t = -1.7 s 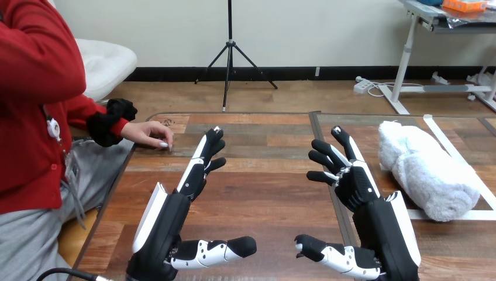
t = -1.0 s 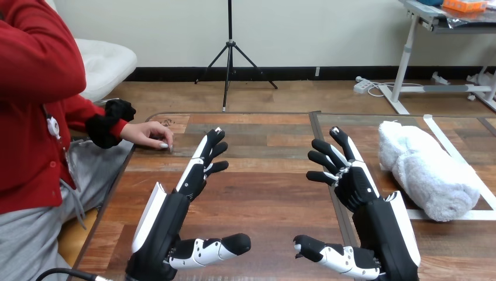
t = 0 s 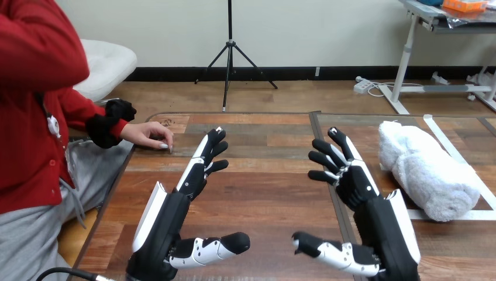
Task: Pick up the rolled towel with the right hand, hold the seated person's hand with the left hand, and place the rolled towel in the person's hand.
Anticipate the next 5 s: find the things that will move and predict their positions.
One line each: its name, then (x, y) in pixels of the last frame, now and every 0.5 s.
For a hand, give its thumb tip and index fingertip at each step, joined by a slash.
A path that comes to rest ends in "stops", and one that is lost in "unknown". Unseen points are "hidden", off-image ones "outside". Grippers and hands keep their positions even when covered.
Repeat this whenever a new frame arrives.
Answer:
left robot hand: (248, 240)/(219, 128) (249, 239)/(221, 128) (251, 239)/(223, 128) (252, 238)/(225, 128) (252, 238)/(224, 127) (253, 238)/(225, 128) (254, 239)/(226, 128) (255, 239)/(226, 128) (256, 241)/(226, 129) stops
right robot hand: (293, 238)/(332, 129) (309, 212)/(355, 107) (325, 186)/(378, 85) (346, 157)/(405, 60) (373, 122)/(438, 33) (397, 93)/(468, 18) (413, 74)/(485, 12) (418, 71)/(489, 22) (411, 89)/(474, 52) (401, 112)/(454, 85) (401, 124)/(449, 108)

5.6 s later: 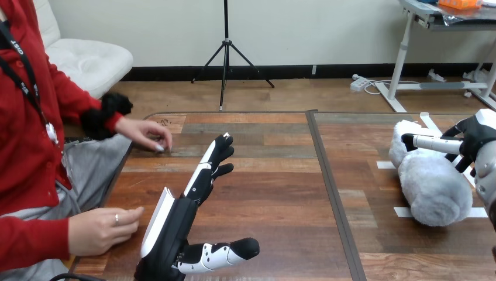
rolled white towel: (430, 175) (431, 174) (432, 174) (432, 174) (432, 173) (426, 174) (421, 175) (416, 181) (411, 186) (405, 186) (398, 184)
left robot hand: (258, 246)/(228, 134) (259, 247)/(229, 133) (260, 248)/(229, 132) (260, 248)/(229, 130) (257, 248)/(227, 128) (254, 251)/(227, 126) (251, 252)/(226, 126) (248, 255)/(225, 128) (248, 258)/(225, 128) (248, 261)/(225, 128) (246, 262)/(225, 129)
right robot hand: (402, 139)/(444, 135) (401, 137)/(445, 130) (400, 137)/(445, 128) (402, 142)/(448, 133) (398, 154)/(447, 138) (386, 165)/(438, 145) (379, 170)/(431, 147) (382, 178)/(424, 151) (383, 184)/(416, 154) (377, 183)/(410, 154) (371, 179)/(407, 152)
human hand (with ring) on the left: (133, 211)/(143, 209) (133, 209)/(144, 207) (133, 206)/(145, 206) (133, 206)/(145, 207) (132, 206)/(143, 207) (131, 205)/(144, 206) (133, 205)/(145, 206) (134, 206)/(146, 207) (134, 206)/(146, 207) (146, 201)/(158, 204) (175, 189)/(188, 195)
human hand (with black scrunchie) on the right: (163, 149)/(170, 148) (115, 68)/(138, 67) (79, 5)/(113, 2) (105, 40)/(126, 27) (135, 95)/(146, 82) outside outside outside outside outside outside

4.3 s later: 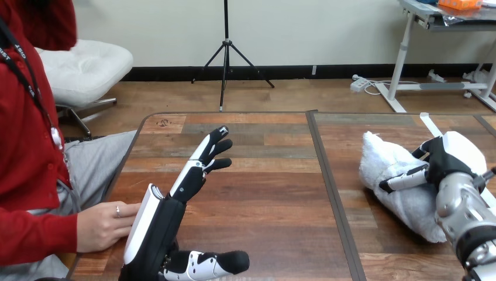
rolled white towel: (408, 187) (401, 185) (394, 183) (381, 175) (363, 166) (351, 163) (340, 161) (330, 155) (324, 151) (324, 157) (327, 158)
left robot hand: (248, 260)/(225, 128) (247, 261)/(225, 128) (246, 262)/(225, 129) (243, 262)/(222, 129) (240, 255)/(220, 130) (246, 258)/(222, 135) (245, 254)/(216, 133) (236, 243)/(200, 122) (221, 233)/(179, 115) (215, 231)/(175, 115) (204, 235)/(173, 123)
right robot hand: (380, 185)/(412, 154) (374, 180)/(408, 153) (367, 176)/(405, 151) (354, 165)/(393, 144) (343, 152)/(377, 134) (335, 150)/(366, 129) (328, 150)/(357, 123) (322, 146)/(349, 115) (315, 144)/(344, 110) (316, 149)/(345, 115) (320, 150)/(350, 116)
human hand (with ring) on the left: (134, 206)/(146, 207) (163, 194)/(176, 198) (192, 181)/(206, 189) (201, 161)/(218, 174) (197, 165)/(208, 174) (190, 172)/(200, 179) (177, 175)/(184, 184) (173, 182)/(178, 192) (192, 187)/(189, 198) stops
human hand (with black scrunchie) on the right: outside outside (133, 65)/(147, 75) (141, 154)/(170, 151) (128, 166)/(153, 163) (139, 167)/(155, 165) (158, 165)/(173, 163) (163, 160)/(175, 158) (198, 138)/(199, 146) (204, 135)/(203, 145) (203, 136)/(201, 146)

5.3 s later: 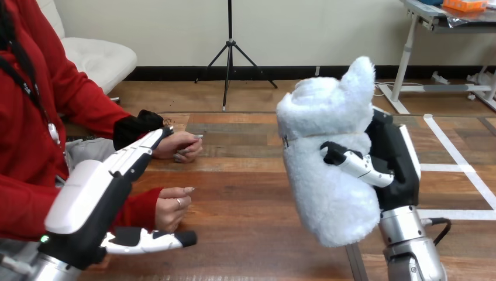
rolled white towel: (329, 157) (333, 158) (337, 160) (341, 161) (342, 163) (344, 163) (346, 160) stops
left robot hand: (195, 238)/(171, 129) (178, 239)/(160, 138) (161, 240)/(149, 147) (143, 241)/(137, 156) (142, 243)/(133, 163) (142, 241)/(130, 169) (140, 238)/(128, 175) (139, 240)/(127, 182) (137, 242)/(127, 190) (137, 242)/(127, 193) (138, 241)/(128, 195)
right robot hand: (322, 150)/(353, 116) (327, 152)/(359, 116) (331, 154)/(364, 115) (335, 157)/(369, 115) (334, 159)/(371, 115) (335, 159)/(375, 113) (337, 157)/(378, 109) (337, 157)/(379, 109) (337, 157)/(380, 109) (339, 156)/(381, 109) (341, 155)/(382, 109)

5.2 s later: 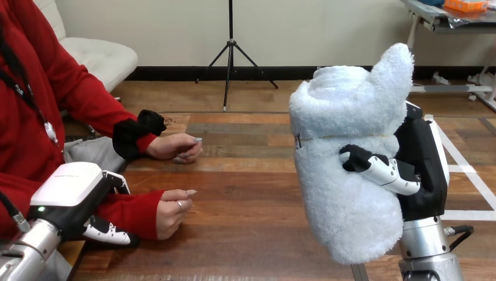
rolled white towel: (349, 158) (350, 160) (347, 166) (346, 165) (342, 164) (336, 163) (327, 162) (315, 161) (312, 161) (313, 162) (309, 158)
left robot hand: (138, 241)/(129, 195) (139, 238)/(131, 195) (139, 235)/(133, 193) (139, 235)/(133, 193) (139, 235)/(135, 193) (140, 234)/(137, 192) (142, 232)/(140, 191) (144, 231)/(143, 191) (144, 231)/(143, 191) (146, 231)/(145, 190) (146, 230)/(147, 189)
right robot hand: (342, 154)/(383, 109) (343, 156)/(384, 113) (341, 160)/(378, 121) (340, 158)/(375, 121) (337, 156)/(371, 122) (331, 154)/(364, 121) (319, 153)/(353, 119) (307, 151)/(342, 117) (303, 152)/(338, 117) (305, 153)/(339, 118) (300, 148)/(335, 115)
human hand (with ring) on the left: (197, 192)/(192, 202) (198, 193)/(194, 203) (201, 196)/(195, 205) (202, 198)/(195, 207) (203, 199)/(196, 208) (205, 201)/(198, 209) (208, 204)/(201, 211) (212, 203)/(205, 212) (213, 203)/(205, 212) stops

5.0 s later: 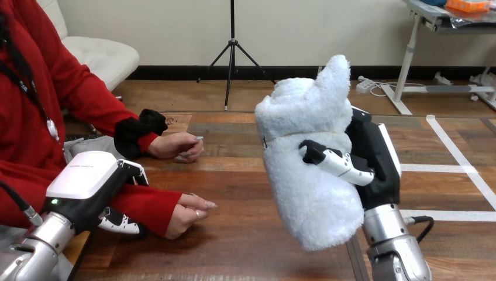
rolled white towel: (309, 158) (303, 155) (300, 156) (296, 160) (292, 165) (285, 173) (286, 174) (289, 171) stops
left robot hand: (146, 230)/(147, 189) (150, 228)/(151, 187) (153, 227)/(157, 186) (157, 229)/(161, 187) (160, 231)/(166, 188) (165, 231)/(172, 187) (168, 228)/(175, 186) (170, 227)/(176, 186) (172, 226)/(178, 184) (178, 222)/(182, 182) (187, 212)/(189, 173)
right robot hand: (300, 148)/(335, 115) (295, 145)/(326, 113) (291, 144)/(322, 116) (285, 147)/(315, 120) (280, 150)/(308, 123) (272, 158)/(299, 133) (273, 158)/(300, 134) (275, 156)/(303, 131) stops
human hand (with ring) on the left: (216, 205)/(208, 213) (219, 206)/(211, 214) (222, 209)/(213, 217) (225, 209)/(217, 217) (228, 209)/(221, 218) (232, 207)/(225, 217) (233, 201)/(226, 212) (231, 201)/(225, 211) (230, 202)/(225, 212) (230, 201)/(225, 211) (224, 198)/(220, 209)

